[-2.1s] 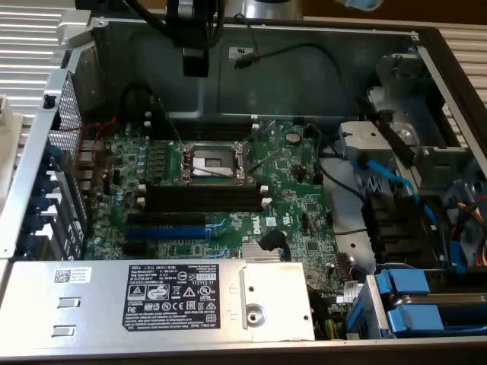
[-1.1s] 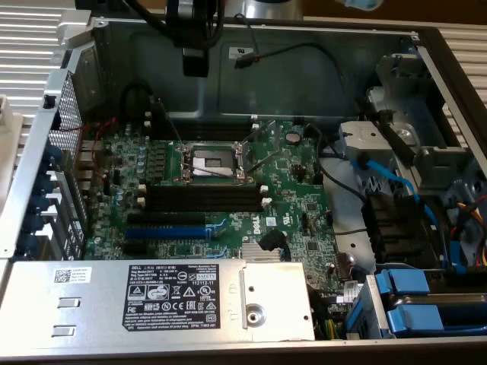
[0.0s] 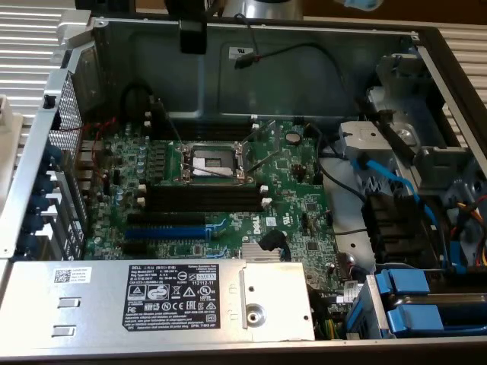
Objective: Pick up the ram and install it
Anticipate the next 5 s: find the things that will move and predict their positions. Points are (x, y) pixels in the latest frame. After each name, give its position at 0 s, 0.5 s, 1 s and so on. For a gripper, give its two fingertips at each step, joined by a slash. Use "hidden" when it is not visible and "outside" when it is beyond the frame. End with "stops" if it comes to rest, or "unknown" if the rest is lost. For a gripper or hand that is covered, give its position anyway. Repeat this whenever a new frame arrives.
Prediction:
gripper: (195, 49)/(195, 50) (188, 25)/(187, 25) (168, 20)/(168, 21) (140, 19)/(140, 20) (115, 18)/(115, 18) (88, 16)/(88, 16) (59, 14)/(59, 15) (35, 13)/(34, 13) (4, 12)/(3, 12) outside outside

